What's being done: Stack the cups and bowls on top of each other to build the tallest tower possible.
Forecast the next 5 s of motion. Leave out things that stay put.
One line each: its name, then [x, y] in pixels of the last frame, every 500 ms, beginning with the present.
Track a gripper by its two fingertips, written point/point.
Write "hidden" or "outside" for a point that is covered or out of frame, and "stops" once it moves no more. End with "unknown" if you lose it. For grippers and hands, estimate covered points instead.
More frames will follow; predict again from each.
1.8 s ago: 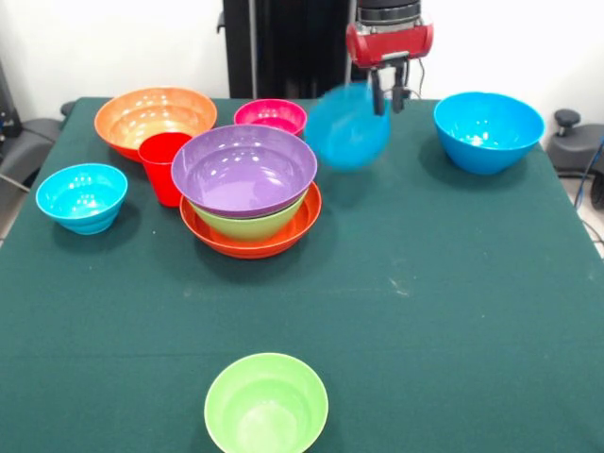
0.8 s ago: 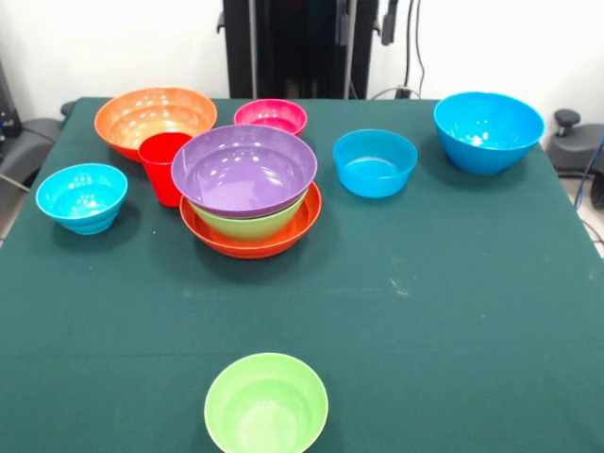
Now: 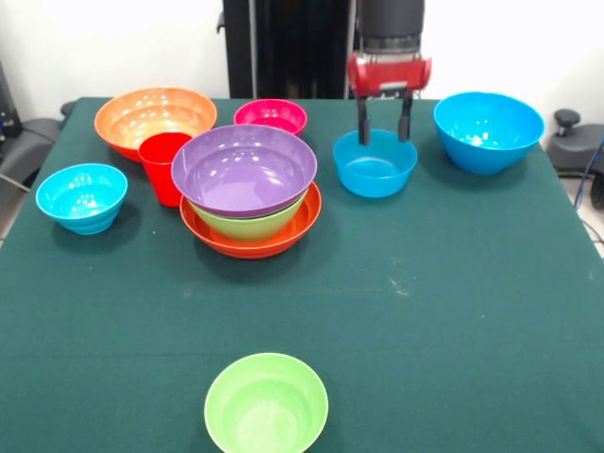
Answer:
red robot gripper: [364, 143]/[403, 141] [350, 159]/[387, 160] [342, 169]/[377, 172] [340, 169]/[376, 171] [336, 165]/[373, 162] [331, 144]/[370, 143] [329, 140]/[368, 139] [316, 146]/[354, 146] [302, 152]/[340, 152] [311, 166]/[348, 166] [324, 170]/[344, 167]

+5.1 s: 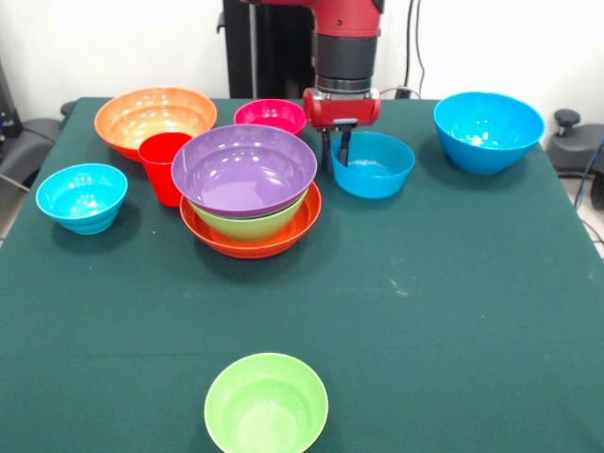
translucent blue bowl: [373, 164] [371, 152] [364, 110] [369, 61] [385, 37] [372, 59] [366, 101] [325, 113] [264, 82] [301, 79] [312, 77]
red robot gripper: [327, 171]/[343, 167] [329, 163]/[344, 158] [317, 119]/[334, 113] [315, 67]/[333, 61] [328, 45]/[346, 36] [309, 72]/[328, 63] [298, 114]/[318, 105] [262, 129]/[281, 118] [207, 96]/[225, 86] [248, 94]/[264, 83] [260, 91]/[276, 82]

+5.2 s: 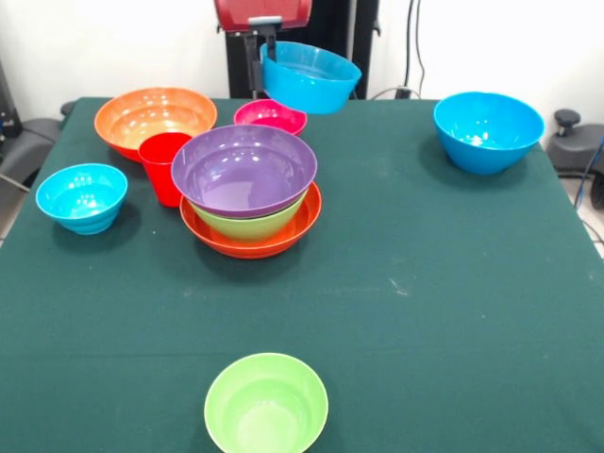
translucent blue bowl: [310, 76] [284, 73] [270, 71] [254, 99] [234, 165] [245, 170] stops
red robot gripper: [257, 91]/[273, 81] [230, 86]/[246, 76] [215, 85]/[231, 76] [200, 100]/[224, 90] [187, 108]/[238, 103] [198, 108]/[248, 103] [215, 108]/[265, 102] [259, 109]/[305, 103] [308, 108]/[350, 104] [329, 108]/[369, 105] [348, 112]/[385, 109]

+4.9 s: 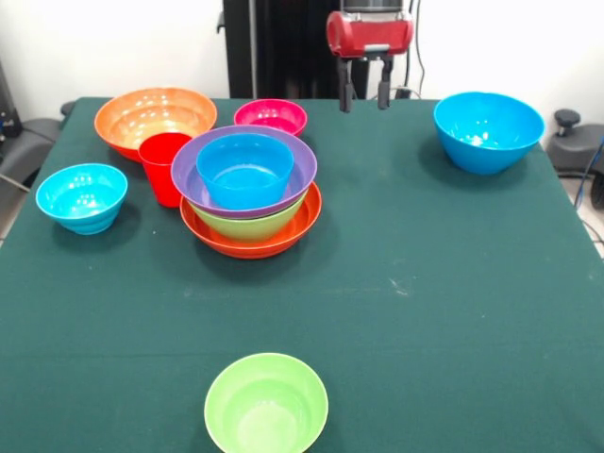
red robot gripper: [345, 111]/[383, 109] [357, 115]/[392, 113] [346, 86]/[383, 85] [307, 52]/[348, 58] [301, 39]/[345, 48] [373, 50]/[420, 57] [434, 60]/[480, 65] [447, 84]/[493, 85] [427, 114]/[472, 115] [399, 147]/[440, 150] [385, 152]/[424, 155]

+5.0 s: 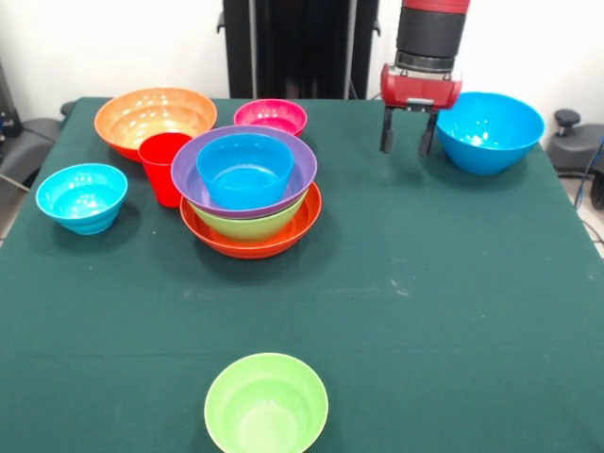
large blue bowl: [488, 132] [488, 132] [488, 132] [488, 132] [488, 132] [488, 132] [482, 133] [460, 136] [450, 138] stops
red robot gripper: [385, 152]/[424, 155] [391, 121]/[433, 124] [396, 78]/[442, 80] [415, 91]/[461, 87] [442, 104]/[484, 97] [450, 120]/[488, 113] [443, 136]/[477, 133] [423, 145]/[456, 146] [417, 148]/[451, 147] [408, 133]/[446, 128] [390, 130]/[432, 126]

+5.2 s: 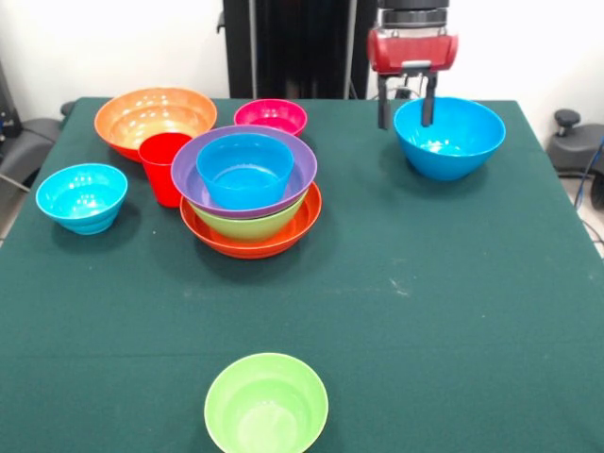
large blue bowl: [449, 138] [449, 138] [457, 132] stops
red robot gripper: [383, 128]/[427, 125] [369, 156]/[409, 152] [375, 174]/[411, 170] [374, 162]/[411, 158] [369, 134]/[410, 130] [393, 125]/[433, 120] [426, 118]/[462, 112] [409, 142]/[445, 137] [391, 130]/[430, 127] [392, 121]/[432, 118] [390, 140]/[428, 137]

